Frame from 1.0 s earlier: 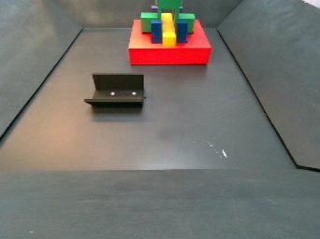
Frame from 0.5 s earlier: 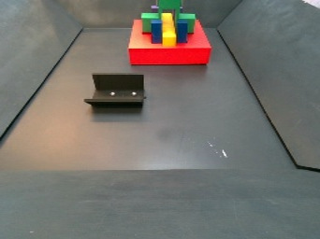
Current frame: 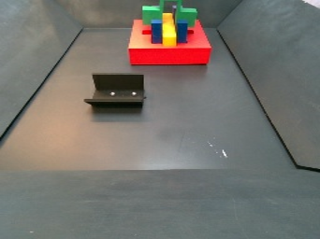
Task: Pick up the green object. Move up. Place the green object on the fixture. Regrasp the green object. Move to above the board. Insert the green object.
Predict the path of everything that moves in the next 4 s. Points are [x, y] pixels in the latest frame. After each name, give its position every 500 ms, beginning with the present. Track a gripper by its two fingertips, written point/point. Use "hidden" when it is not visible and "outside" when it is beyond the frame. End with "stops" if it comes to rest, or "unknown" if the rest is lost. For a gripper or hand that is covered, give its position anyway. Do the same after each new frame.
green bridge-shaped block: [170, 9] [170, 10] [170, 12] [170, 12] [170, 18] [169, 18] [167, 22] [167, 26] [167, 30]
gripper: outside outside outside outside [163, 5]/[175, 5] [162, 5]/[174, 5] [160, 12]/[172, 12] [160, 17]/[173, 17] [160, 21]/[172, 20]

